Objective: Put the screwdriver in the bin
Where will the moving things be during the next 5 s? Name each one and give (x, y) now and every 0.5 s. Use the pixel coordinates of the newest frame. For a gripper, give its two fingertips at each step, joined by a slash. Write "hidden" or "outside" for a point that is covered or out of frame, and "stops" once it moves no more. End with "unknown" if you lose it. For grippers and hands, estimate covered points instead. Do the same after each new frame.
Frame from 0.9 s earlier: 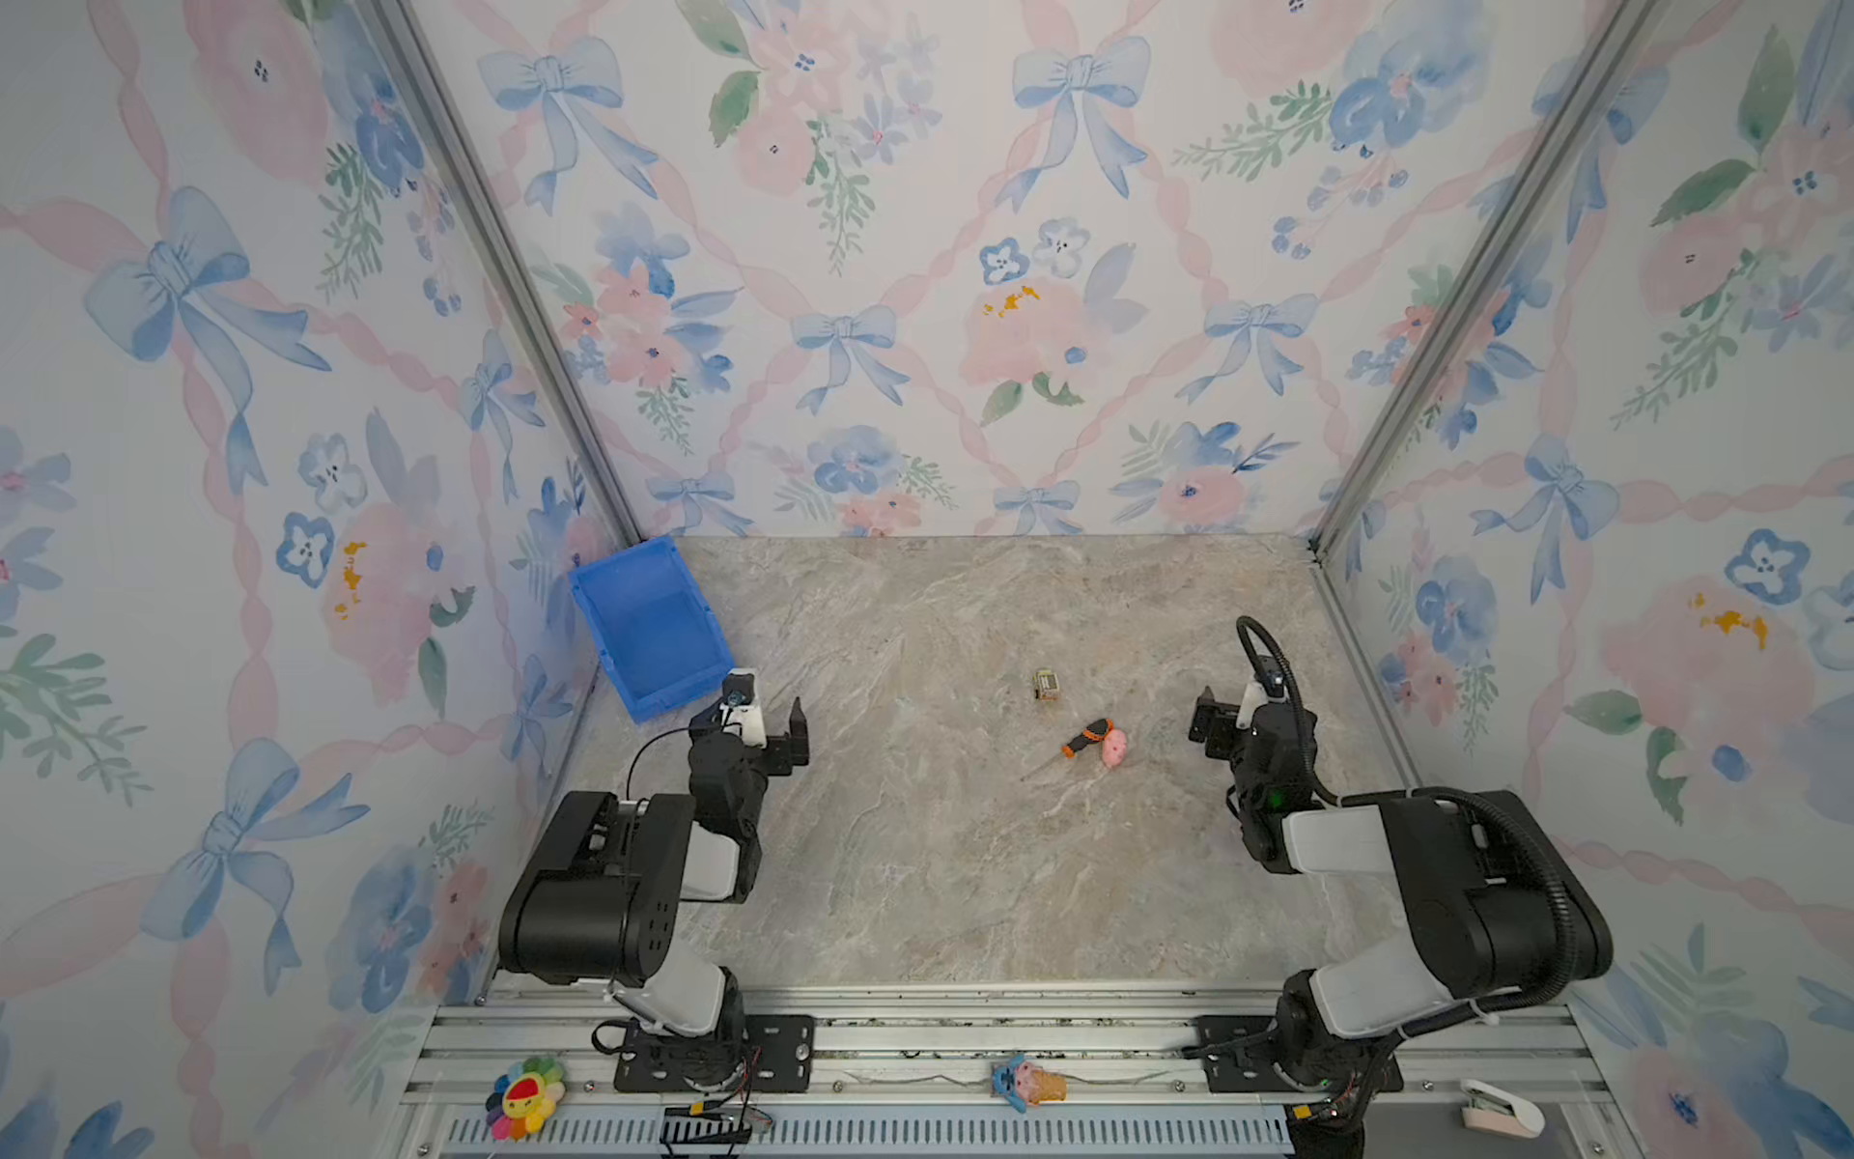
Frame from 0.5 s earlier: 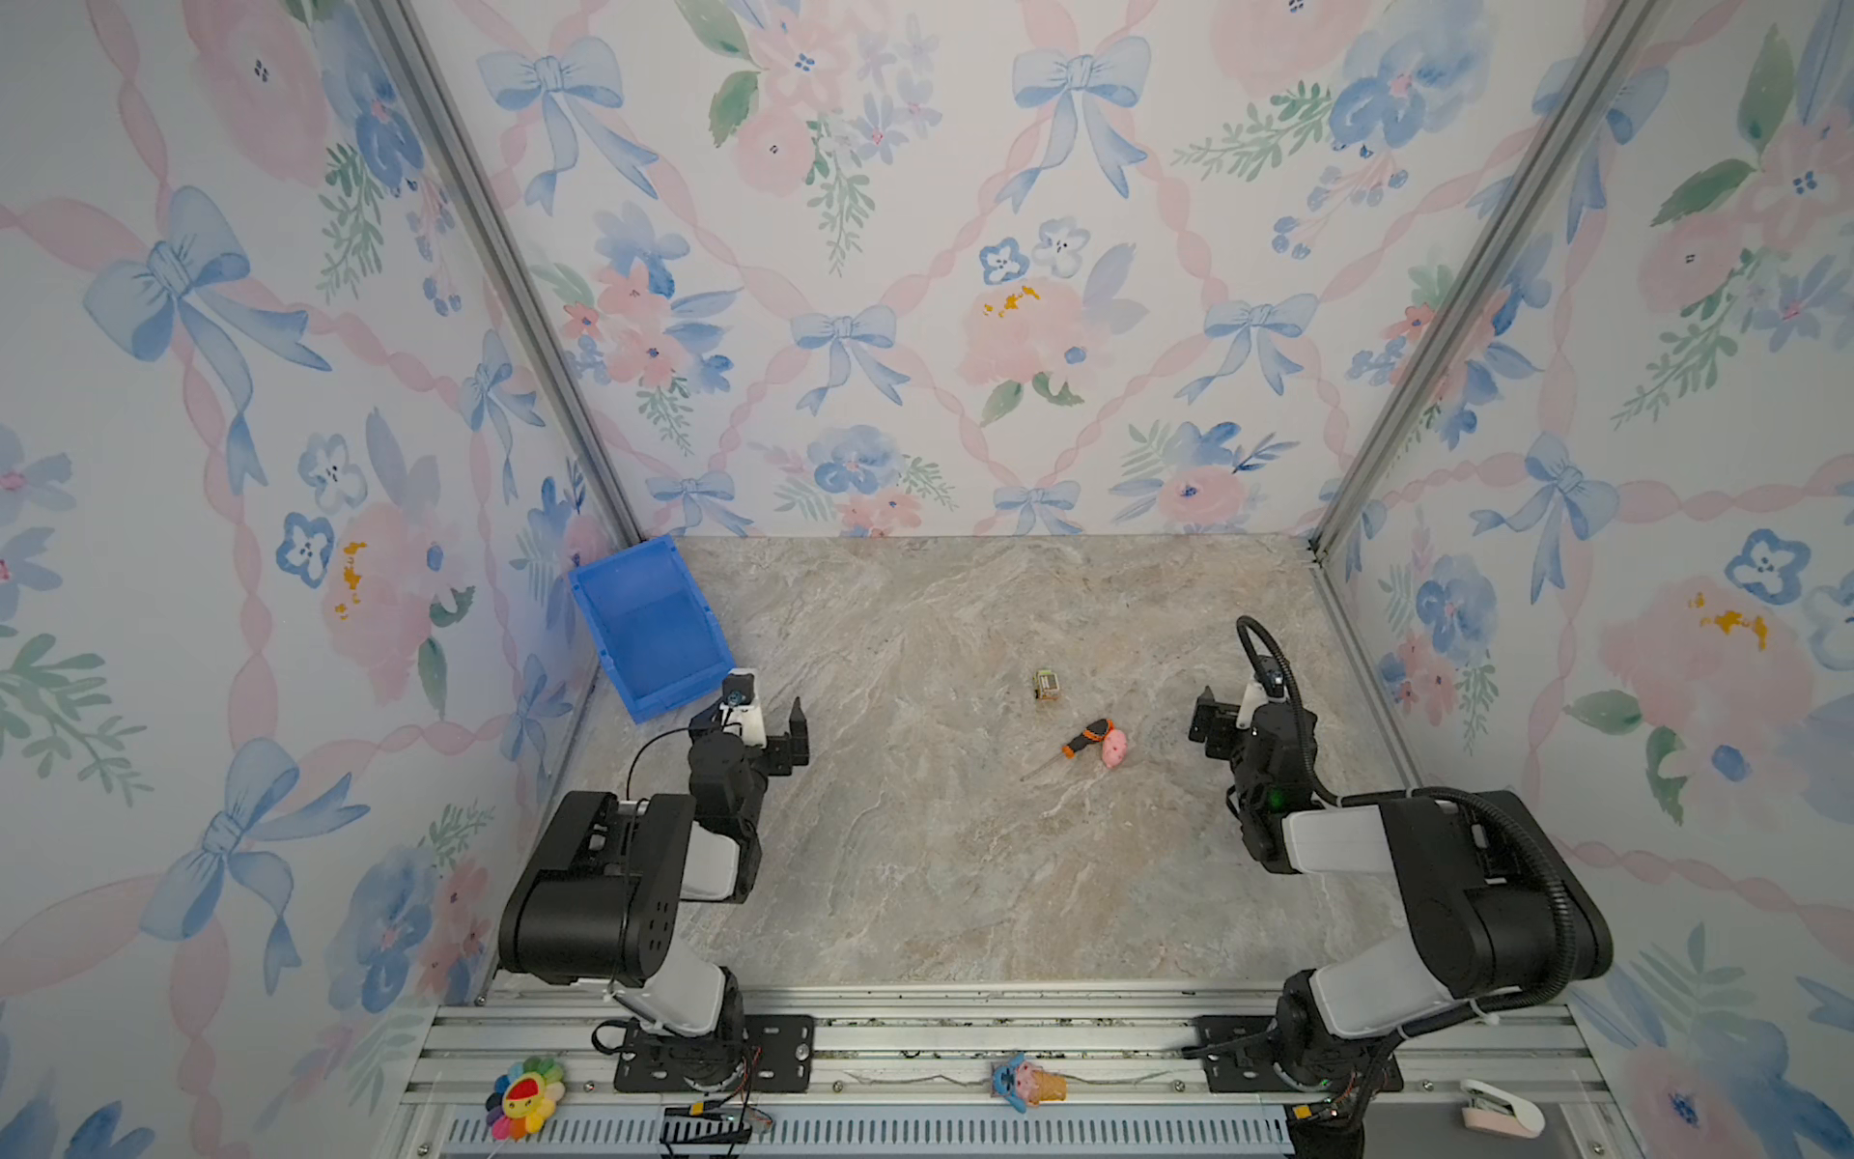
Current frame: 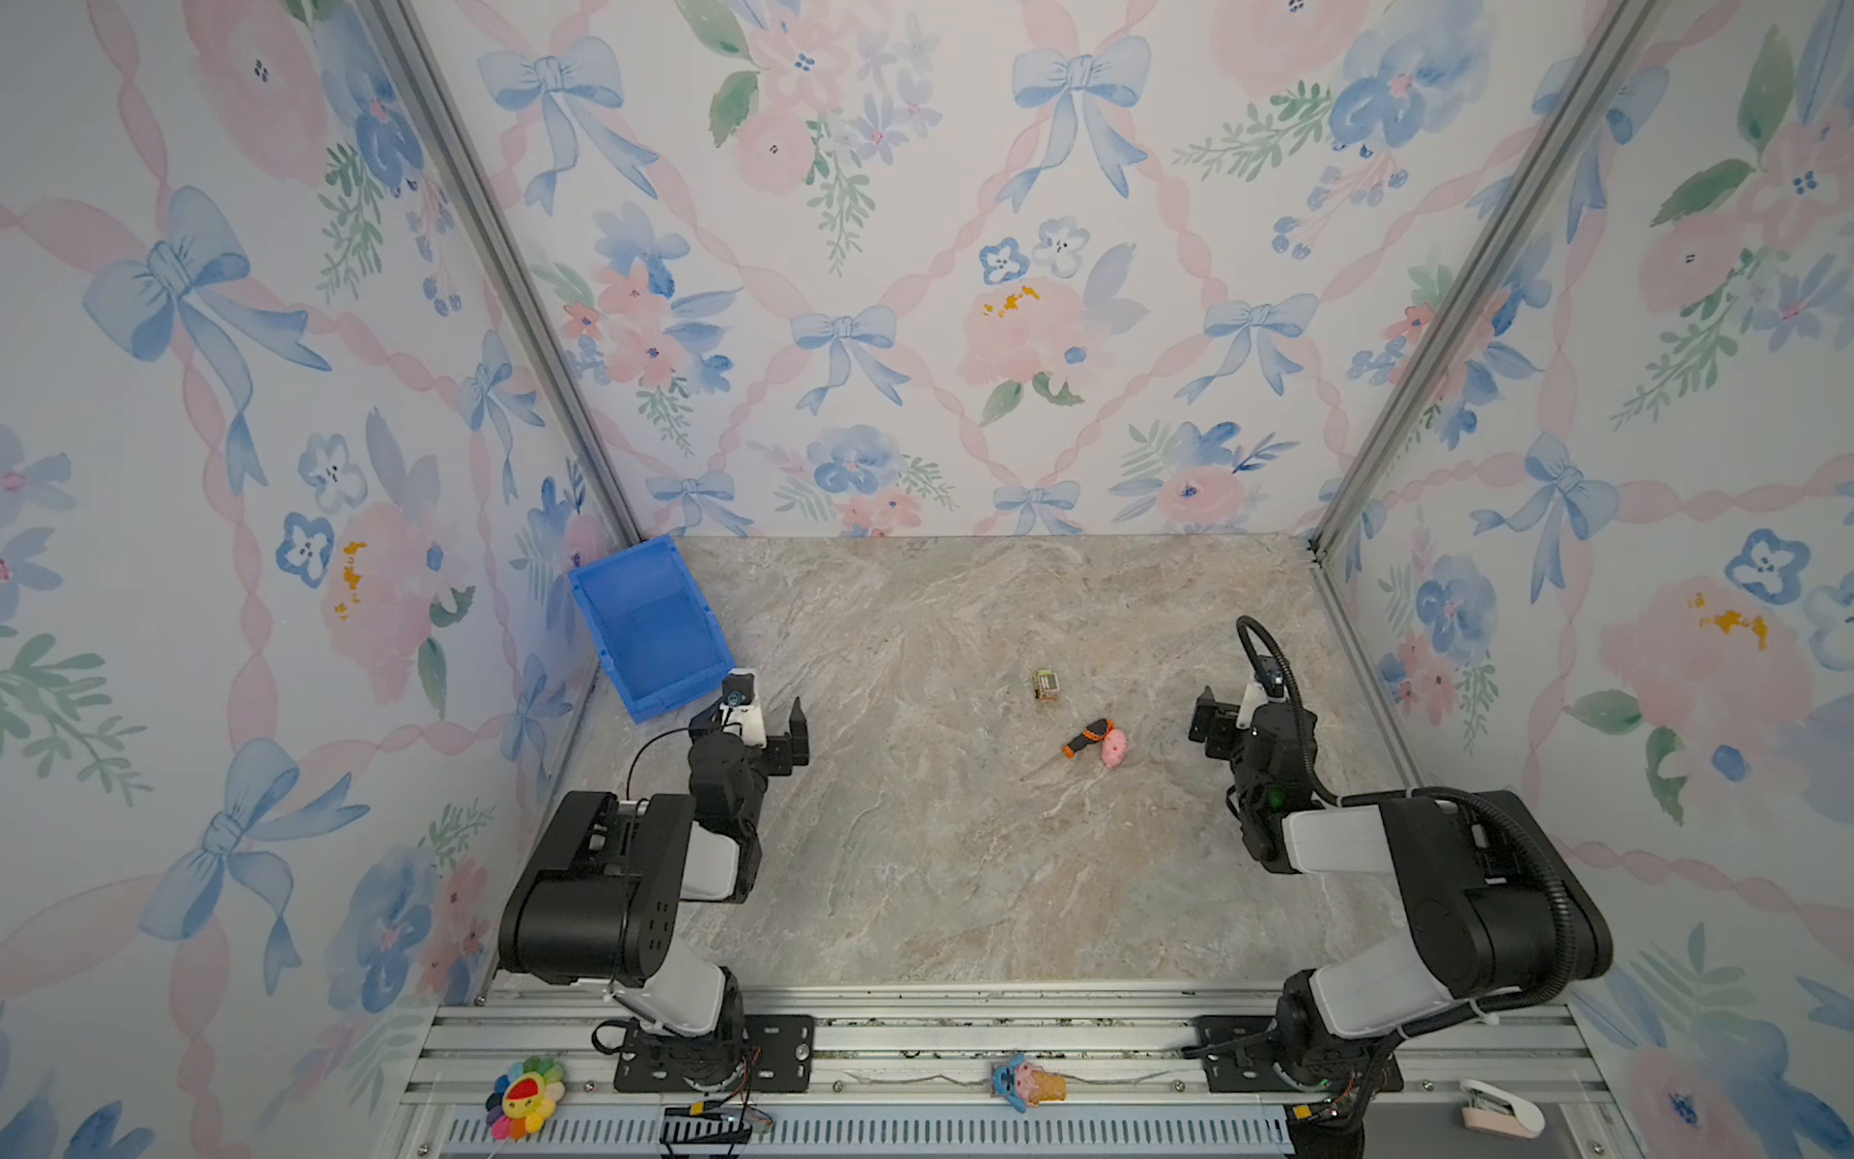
orange and black screwdriver: (1078, 742) (1078, 742) (1078, 742) (1078, 742) (1078, 742) (1078, 742) (1078, 742) (1078, 740) (1050, 721) (913, 632) hidden
left gripper: (724, 698)/(797, 698) (722, 698)/(795, 698) (754, 683)/(821, 683) (896, 682)/(942, 695) (1042, 713)/(1067, 743) (1065, 734)/(1086, 765) (1073, 733)/(1089, 757) (1079, 735)/(1089, 750) (1051, 717)/(1061, 727) (903, 637)/(921, 640) (743, 616)/(758, 619)
right gripper: (1205, 687)/(1275, 690) (1205, 689)/(1275, 692) (1207, 673)/(1272, 673) (1209, 679)/(1266, 672) (1219, 714)/(1268, 701) (1230, 729)/(1276, 714) (1236, 730)/(1280, 716) (1237, 730)/(1280, 716) (1219, 726)/(1262, 711) (1115, 721)/(1155, 704) (1000, 726)/(1023, 695)

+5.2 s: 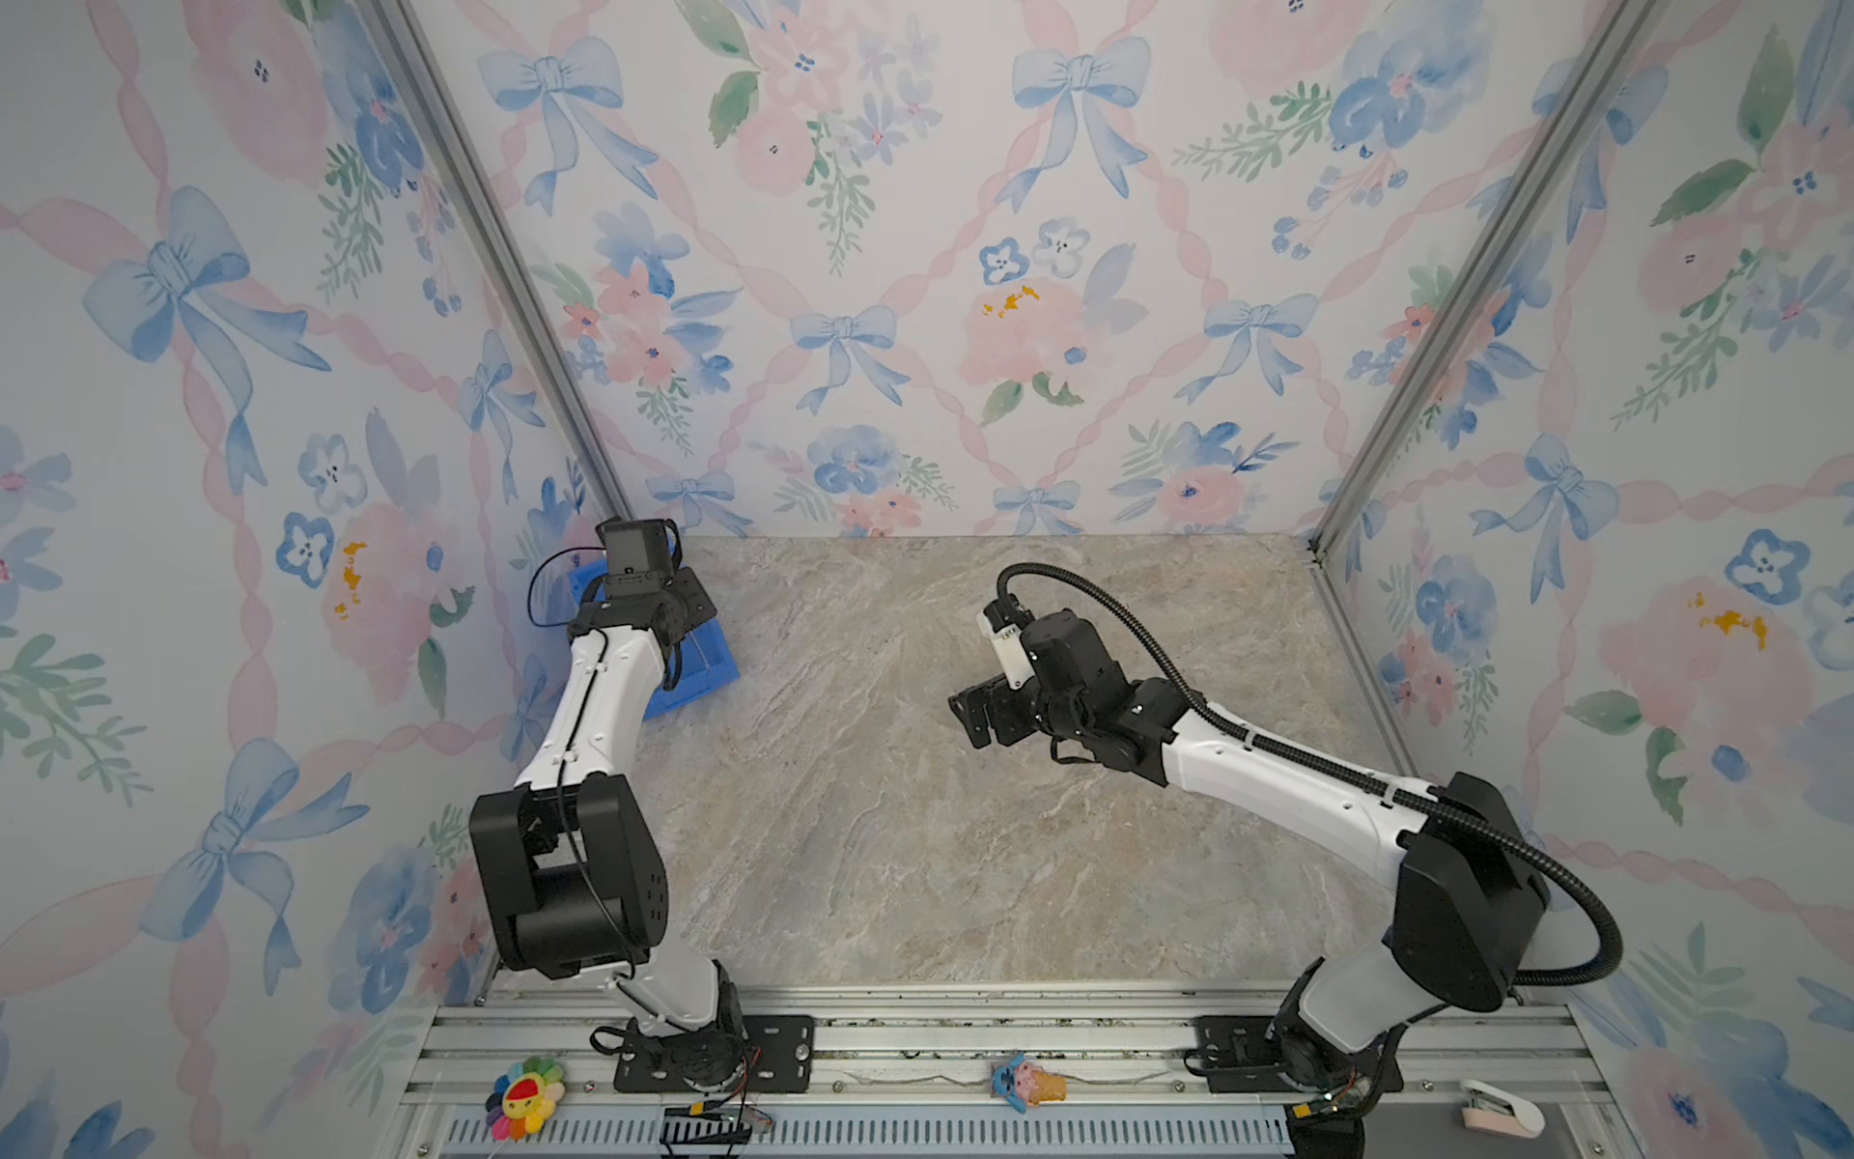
left gripper: (690, 608)/(704, 611) (673, 606)/(687, 608) (682, 615)/(697, 614) (688, 618)/(705, 613) (683, 622)/(718, 607) (702, 613)/(763, 610) (733, 679)/(797, 679) (725, 693)/(790, 693) (718, 713)/(789, 713) (720, 714)/(793, 714) (723, 696)/(796, 696)
right gripper: (962, 727)/(979, 693) (948, 723)/(965, 688) (941, 718)/(959, 683) (944, 712)/(962, 678) (980, 685)/(1006, 655) (1127, 663)/(1173, 649) (1191, 710)/(1248, 700) (1202, 723)/(1264, 718) (1200, 726)/(1265, 725) (1195, 708)/(1265, 711) (1196, 695)/(1266, 698)

